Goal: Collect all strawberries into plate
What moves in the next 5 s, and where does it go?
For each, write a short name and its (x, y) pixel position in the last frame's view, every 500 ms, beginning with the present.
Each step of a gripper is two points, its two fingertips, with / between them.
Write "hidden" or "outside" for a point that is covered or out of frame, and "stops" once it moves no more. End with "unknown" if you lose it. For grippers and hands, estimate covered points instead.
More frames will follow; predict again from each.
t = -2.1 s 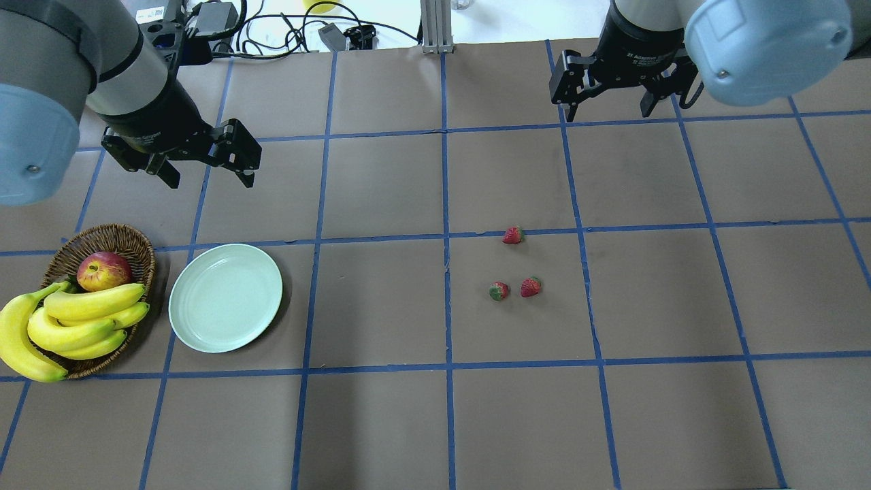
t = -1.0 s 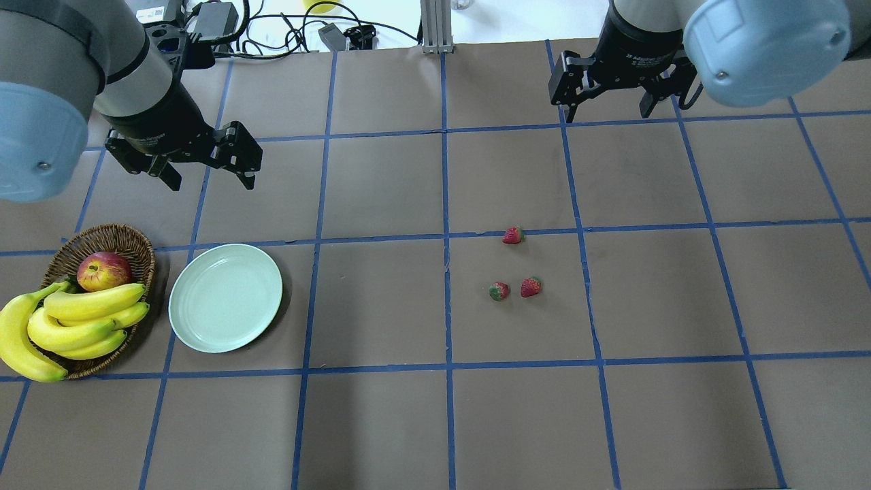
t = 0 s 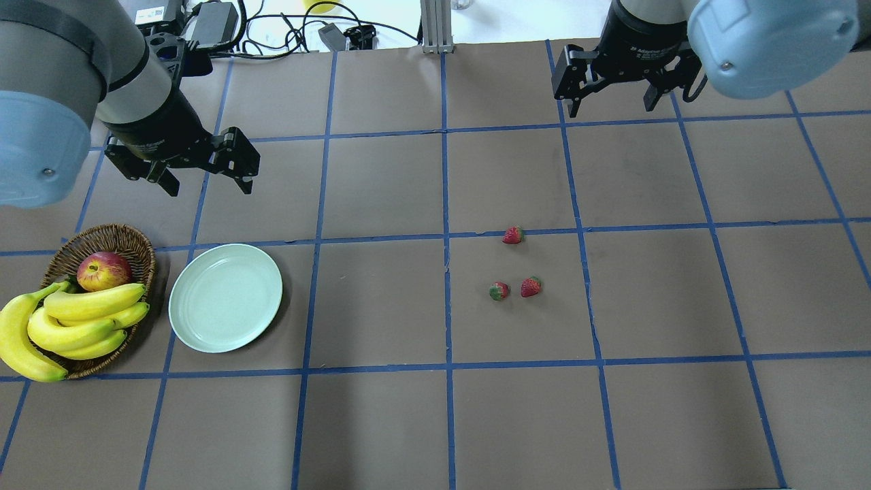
red strawberry: (513, 235) (513, 235) (513, 235) (513, 235) (513, 235) (513, 235) (513, 231) (464, 238) (402, 269) (383, 290) (388, 292)
robot's left gripper: (180, 191)/(247, 189) (182, 195)/(249, 193) (185, 205)/(251, 203) (187, 207)/(253, 205) stops
robot's right gripper: (575, 111)/(645, 105) (573, 122)/(642, 117) (543, 162)/(606, 166) (496, 190)/(549, 198) (493, 225)/(540, 232) (495, 236)/(538, 242) (506, 236)/(525, 239) (460, 235)/(478, 239) (388, 277)/(407, 281) (378, 291)/(407, 297) (411, 259)/(461, 266)

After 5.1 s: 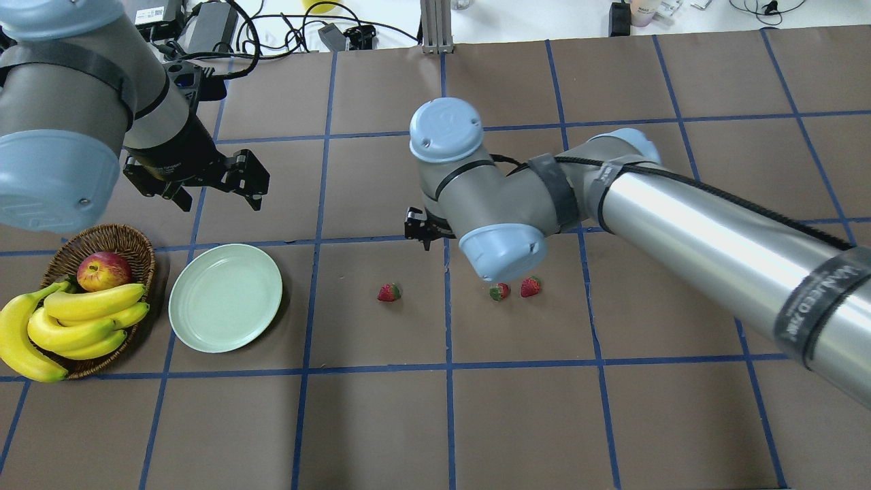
red strawberry: (499, 291) (499, 291) (499, 291) (499, 291) (496, 288) (459, 275) (428, 274) (410, 290) stops
robot's left gripper: (193, 207)/(257, 205) (194, 210)/(258, 208) (196, 213)/(260, 211) (196, 215)/(260, 214) (188, 220)/(253, 219) (184, 220)/(249, 220) (183, 219)/(248, 219) (174, 215)/(240, 215) (168, 211)/(234, 212) (172, 193)/(240, 190) (176, 194)/(250, 191)
robot's right gripper: (430, 246)/(481, 253) (477, 243)/(528, 255) (483, 263)/(521, 292) (482, 273)/(512, 300) (492, 283)/(504, 294) (458, 273)/(472, 281) (415, 270)/(429, 278) (403, 262)/(441, 281) (475, 237)/(524, 252) (517, 269)/(566, 283) (521, 282)/(559, 293)

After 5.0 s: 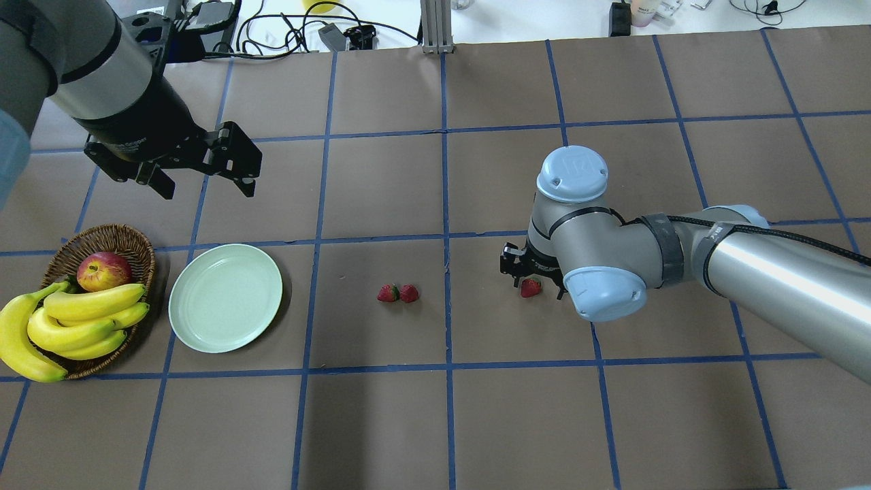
red strawberry: (531, 287) (532, 284) (464, 255) (432, 251) (419, 257) (411, 260) stops
robot's left gripper: (176, 193)/(250, 190) (180, 202)/(254, 200) (183, 205)/(257, 203) (188, 222)/(260, 220) (188, 226)/(260, 224) (188, 222)/(260, 220) (192, 225)/(262, 222) (234, 218)/(299, 214) (313, 225)/(370, 221) (357, 239)/(408, 235) (381, 247)/(428, 245)
robot's right gripper: (520, 282)/(559, 293) (527, 281)/(544, 286) (464, 251)/(479, 258) (405, 247)/(419, 255) (397, 245)/(435, 263) (464, 203)/(519, 212) (552, 171)/(619, 173) (575, 135)/(651, 135) (570, 108)/(647, 109) stops

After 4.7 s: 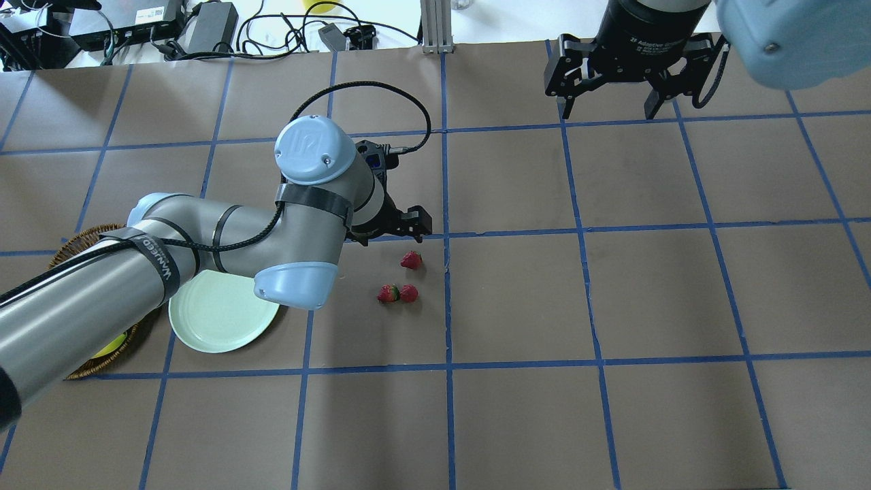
red strawberry: (411, 260) (411, 260) (410, 260) (345, 229) (276, 220) (226, 257) (196, 282) (199, 289) stops
robot's left gripper: (369, 241)/(418, 237) (386, 252)/(430, 250) (402, 254)/(422, 253) (372, 217)/(390, 217) (264, 216)/(283, 216) (212, 263)/(230, 263) (190, 281)/(208, 280) (167, 268)/(219, 266) (219, 268)/(272, 256) (287, 282)/(336, 259) (336, 293)/(378, 263)

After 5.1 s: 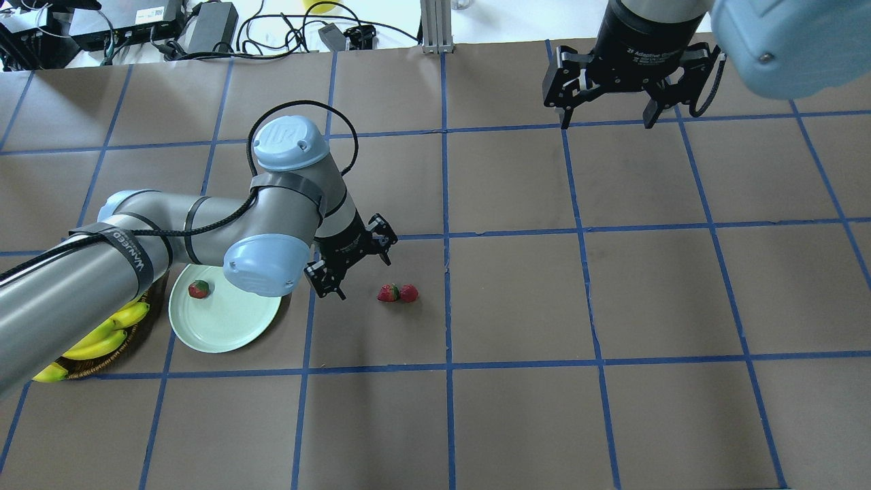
red strawberry: (389, 293) (389, 293) (389, 293) (385, 289) (359, 262) (271, 249) (230, 272) (221, 280) stops
robot's left gripper: (344, 295)/(384, 263) (361, 306)/(395, 272) (368, 310)/(398, 278) (384, 301)/(398, 286) (354, 270)/(368, 258) (265, 253)/(283, 246) (216, 280)/(236, 275) (194, 279)/(246, 267) (256, 271)/(305, 247) (341, 273)/(380, 238) (384, 282)/(418, 245)

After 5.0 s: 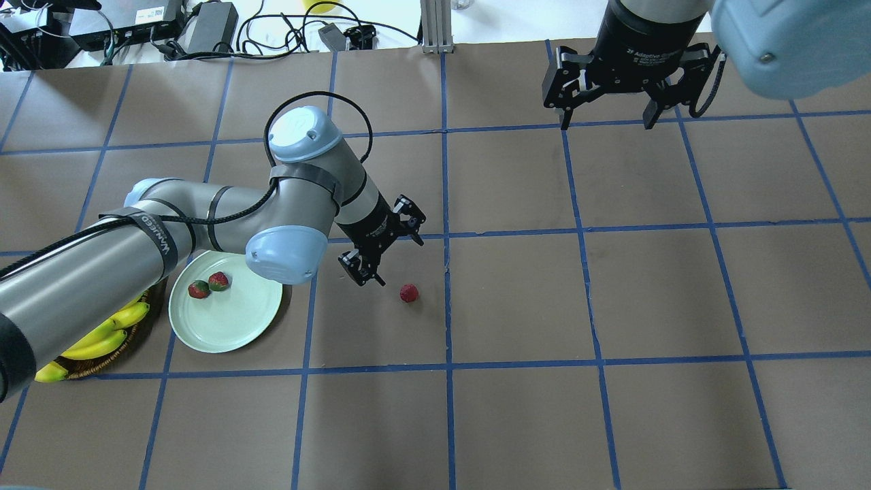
red strawberry: (408, 293) (408, 293) (411, 289) (403, 276) (329, 261) (255, 274) (221, 311) (203, 332) stops
robot's left gripper: (383, 281)/(417, 244) (391, 304)/(425, 271) (401, 295)/(418, 278) (398, 274)/(406, 268) (330, 255)/(339, 251) (234, 264)/(244, 261) (194, 272)/(238, 256) (169, 223)/(230, 204) (167, 176)/(233, 163) (156, 180)/(225, 173) (155, 192)/(225, 186)

